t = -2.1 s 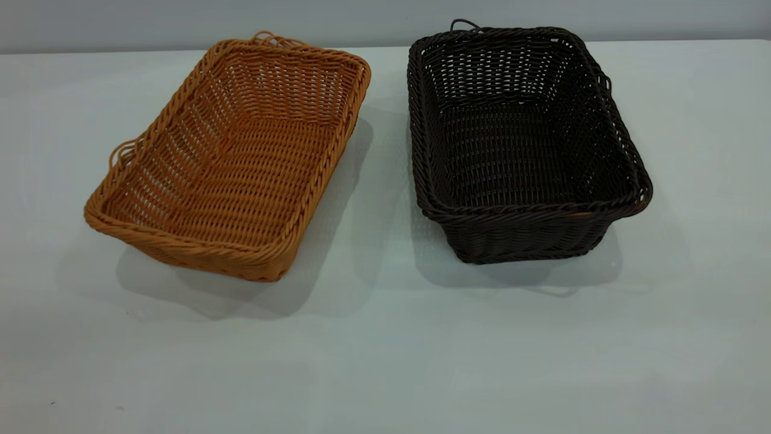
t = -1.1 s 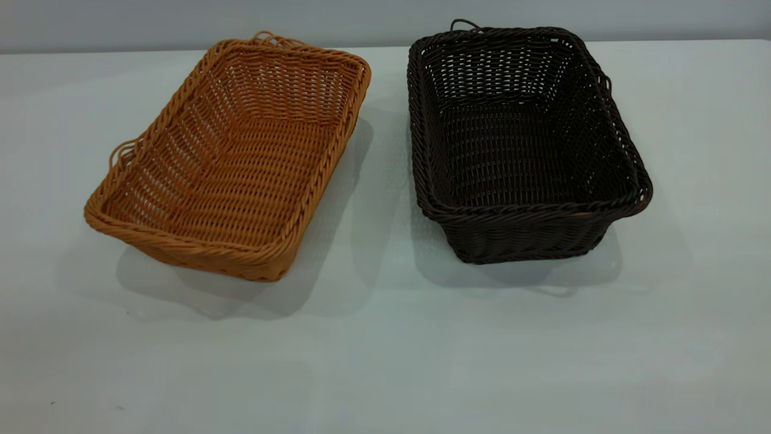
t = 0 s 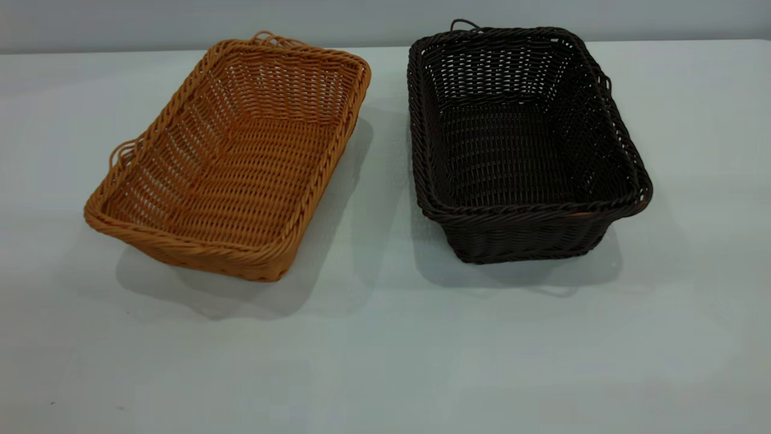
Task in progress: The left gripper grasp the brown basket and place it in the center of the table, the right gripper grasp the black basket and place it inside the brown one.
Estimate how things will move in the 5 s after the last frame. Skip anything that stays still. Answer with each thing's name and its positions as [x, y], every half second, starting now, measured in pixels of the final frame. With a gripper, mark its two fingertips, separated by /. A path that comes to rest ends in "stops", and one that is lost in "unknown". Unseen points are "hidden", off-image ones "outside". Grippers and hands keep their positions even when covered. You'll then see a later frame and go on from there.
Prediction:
brown wicker basket: [236, 160] [236, 160] [236, 160] [236, 160] [236, 160] [236, 160] [236, 160] [238, 163] [243, 170] [310, 215] [339, 242]
black wicker basket: [522, 145] [522, 145] [522, 145] [522, 145] [522, 145] [522, 145] [521, 144] [521, 114] [525, 51] [550, 8] [584, 4]
robot's left gripper: outside outside outside outside outside outside/[51, 61] [136, 137]/[184, 140] [163, 172]/[183, 173] [176, 175]/[182, 176] [289, 164]/[290, 169] [341, 179]/[340, 185]
robot's right gripper: outside [726, 121]/outside [479, 175]/[535, 221] [447, 209]/[481, 264] [511, 195]/[533, 248] [536, 193]/[558, 244] [538, 195]/[559, 241] [548, 210]/[555, 223] [613, 104]/[617, 110] outside outside

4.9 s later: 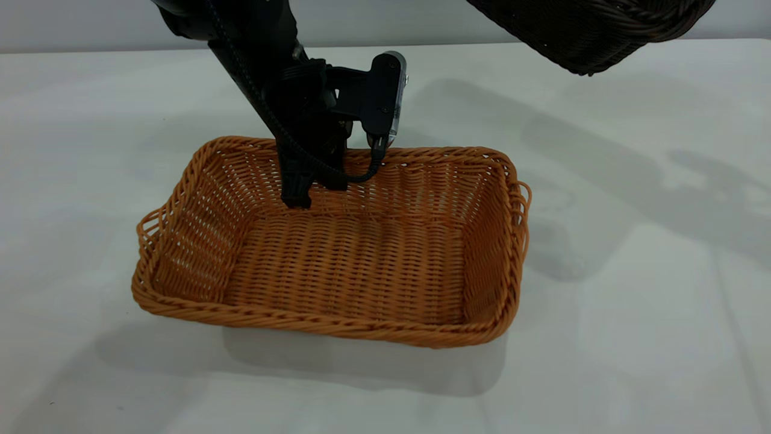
brown wicker basket: [337, 245] [346, 226] [357, 208] [366, 199] [366, 199] [366, 199] [366, 198] [368, 195] stops
black wicker basket: [584, 4] [584, 4] [586, 3] [599, 1] [531, 31] [345, 120] [329, 137] [348, 122] [377, 140] [373, 157] [371, 162]
robot's left gripper: [341, 180]/[340, 186] [343, 165]/[343, 171] [349, 131]/[349, 152] [337, 91]/[335, 130] outside outside stops
robot's right gripper: outside outside outside outside outside [490, 122]/[498, 125] [478, 110]/[486, 113] [502, 89]/[511, 92] [515, 114]/[524, 118] [503, 119]/[525, 129] [506, 70]/[559, 89]

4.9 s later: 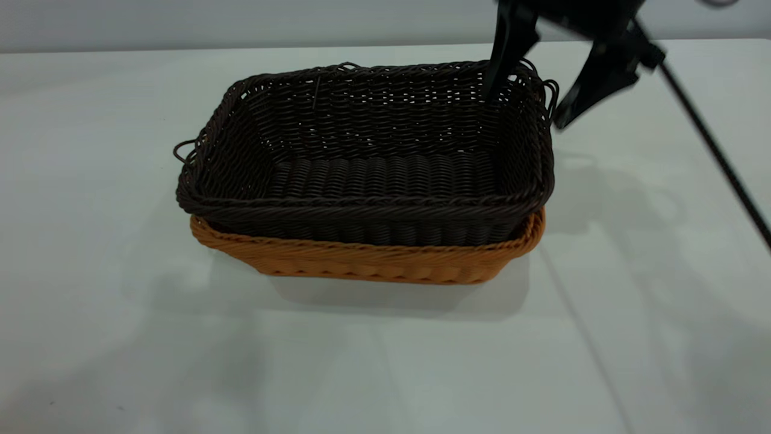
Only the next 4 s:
robot's right gripper: [494, 98]/[546, 119] outside outside stops

